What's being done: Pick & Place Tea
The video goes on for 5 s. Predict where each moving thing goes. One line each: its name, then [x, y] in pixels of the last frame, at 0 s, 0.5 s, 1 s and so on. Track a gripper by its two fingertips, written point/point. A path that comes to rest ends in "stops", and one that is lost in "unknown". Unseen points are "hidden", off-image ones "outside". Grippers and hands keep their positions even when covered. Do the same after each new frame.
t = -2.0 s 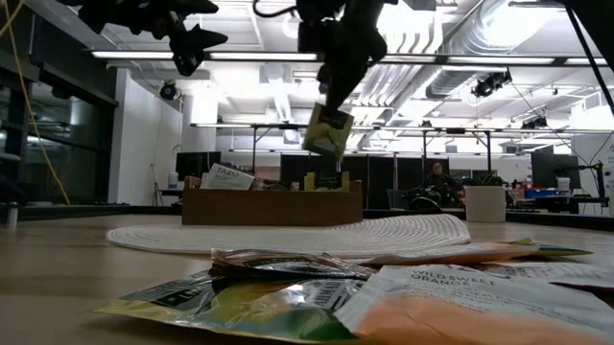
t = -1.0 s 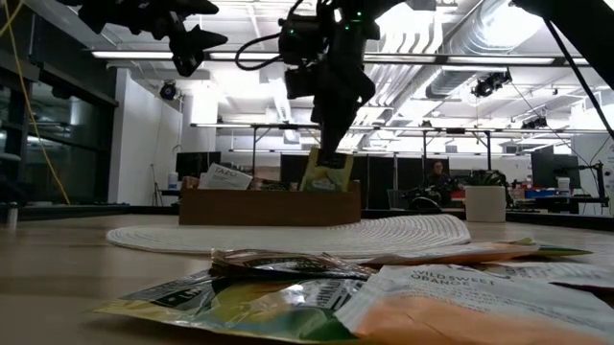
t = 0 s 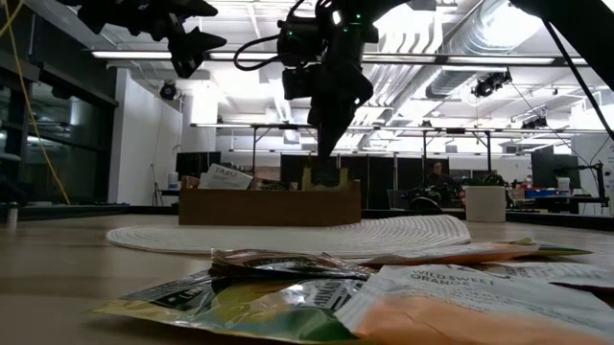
yellow-green tea packet: [524, 250] [524, 250] [524, 250] [524, 250] [523, 250] [523, 251] [522, 251] [522, 249] [521, 246] [562, 225] [462, 148]
robot's left gripper: [224, 29]/outside [223, 30]/[215, 0] [220, 36]/[211, 7] [220, 36]/[211, 7] [218, 39]/[209, 10] [215, 42]/[206, 14] [213, 45]/[204, 17] [214, 46]/[205, 18] [210, 51]/[201, 23] stops
robot's right gripper: [322, 160]/[321, 160] [338, 137]/[337, 142] [431, 104]/[424, 118] [525, 168]/[506, 182] [532, 213]/[513, 220] [536, 268]/[516, 263] [536, 279]/[519, 272] [529, 278]/[523, 275] [529, 272]/[529, 272] [585, 231]/[584, 231] [461, 140]/[461, 140]

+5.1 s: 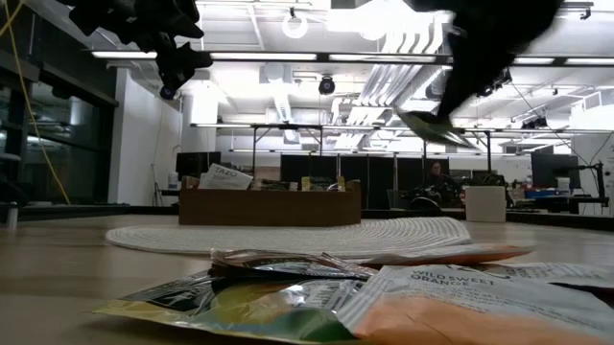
yellow-green tea packet: [435, 129] [359, 108] [318, 127] [317, 169] [320, 172] [320, 178] [320, 184] [321, 196] stops
robot's left gripper: [209, 51]/[201, 23] [210, 51]/[201, 23] [209, 51]/[201, 23] [209, 52]/[200, 24] [209, 52]/[200, 24] [209, 52]/[200, 24] [209, 52]/[200, 24] [208, 52]/[200, 23] [197, 52]/[187, 24] [163, 64]/[150, 31] [156, 53]/[141, 19]
robot's right gripper: [436, 124]/[436, 124] [362, 97]/[362, 97] [328, 122]/[328, 122] [327, 160]/[327, 160] [330, 162]/[330, 162] [332, 168]/[332, 168] [330, 174]/[332, 173] [326, 169]/[336, 164] [345, 95]/[354, 96] [421, 72]/[427, 76] [468, 101]/[476, 113]

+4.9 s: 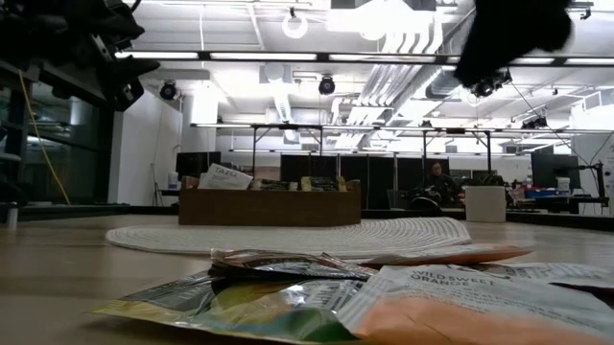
white and orange tea packet: [444, 256] [444, 256] [444, 256] [445, 256] [446, 256] [446, 256] [445, 256] [437, 256] [421, 254] [418, 258] [417, 257]
brown foil tea packet: [291, 265] [291, 265] [291, 265] [291, 265] [291, 265] [291, 265] [291, 265] [287, 266] [273, 266] stops
glossy lemon tea packet: [251, 307] [251, 307] [251, 307] [251, 307] [251, 307] [251, 307] [251, 307] [249, 307] [240, 311] [235, 312] [235, 312]
robot's left gripper: [156, 54]/[141, 19] [158, 56]/[145, 22] [160, 61]/[149, 27] [159, 64]/[150, 31] [157, 72]/[150, 38] [161, 76]/[156, 44] [161, 76]/[156, 45] [161, 76]/[156, 45] [156, 84]/[153, 53] stops
robot's right gripper: [458, 82]/[466, 90] [488, 119]/[480, 143] [499, 167]/[471, 168] [528, 243]/[488, 227] [507, 271]/[465, 247] [505, 275]/[462, 248] [504, 274]/[459, 246] [480, 265]/[438, 238] [467, 254]/[425, 228] [460, 248]/[437, 234] [393, 96]/[375, 101]

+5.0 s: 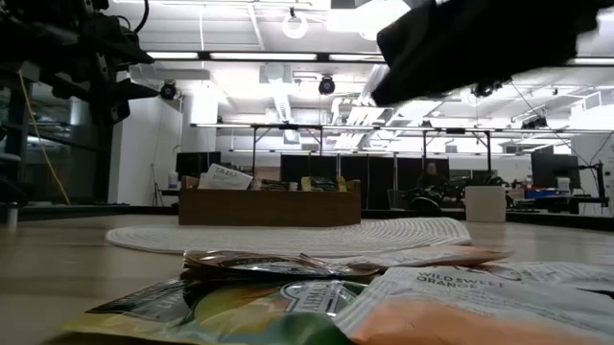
white and orange tea packet: [417, 257] [416, 256] [414, 256] [413, 255] [409, 238] [405, 240] [401, 247] stops
white and orange tea packet: [540, 275] [539, 274] [538, 274] [537, 273] [532, 265] [490, 204] [439, 131] [361, 60] [306, 31] [301, 29] [304, 36]
robot's left gripper: [156, 83]/[152, 52] [152, 79]/[146, 45] [151, 78]/[144, 44] [150, 80]/[143, 47] [151, 83]/[144, 51] [150, 83]/[144, 51] [150, 84]/[144, 51] [169, 58]/[163, 25] [196, 28]/outside [241, 40]/[236, 16] [275, 19]/outside
robot's right gripper: [393, 96]/[375, 101] outside/[572, 211] outside/[581, 266] outside/[566, 316] outside/[592, 336] outside [599, 186]/[599, 186] [348, 63]/[348, 63] [306, 38]/[306, 38] [304, 41]/[304, 41] [308, 47]/[308, 47]

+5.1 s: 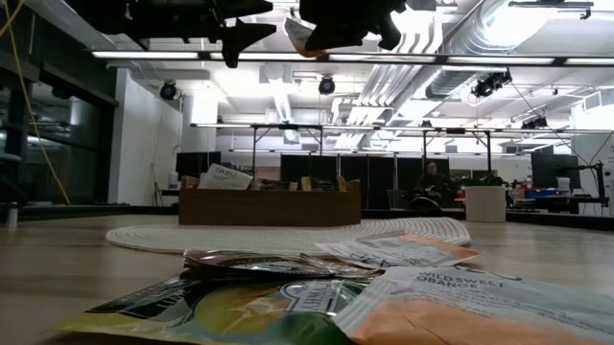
white and orange tea packet: [305, 37] [305, 39] [305, 39] [305, 39] [306, 40] [303, 42] [294, 51] [285, 40] [261, 77] [238, 113] [223, 144]
robot's left gripper: [276, 15]/outside [284, 32]/[283, 12] [299, 22]/[297, 1] [305, 27]/[305, 6] [305, 25]/[305, 14] [304, 26]/[304, 26] [301, 27]/[301, 27] [295, 7]/[295, 7] [260, 46]/[260, 46] [241, 86]/[241, 86] [229, 121]/[229, 121]
robot's right gripper: [308, 49]/[308, 49] [306, 52]/[306, 52] [307, 52]/[307, 52] [307, 52]/[307, 52] [307, 53]/[307, 53] [303, 52]/[305, 53] [313, 20]/[326, 26] [296, 15]/[307, 26] [302, 36]/[311, 46] stops

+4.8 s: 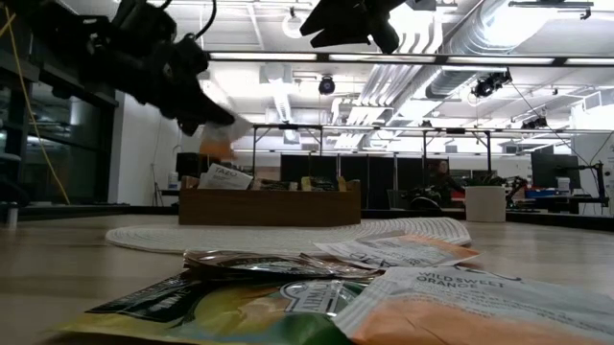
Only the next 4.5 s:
white and orange tea packet: [224, 135] [221, 158] [222, 180] stops
robot's left gripper: [234, 109]/[234, 109] [229, 132]/[229, 132] [230, 164]/[230, 164] [236, 160]/[236, 158] [238, 129]/[239, 115] [227, 86]/[220, 64] stops
robot's right gripper: [301, 34]/[310, 44] [299, 31]/[308, 43] [299, 30]/[308, 42] [299, 30]/[308, 43] [308, 45]/[316, 56] [381, 47]/[372, 62] [438, 149]/[412, 154] [452, 201]/[398, 202] [454, 269]/[392, 245] [448, 280]/[404, 263]

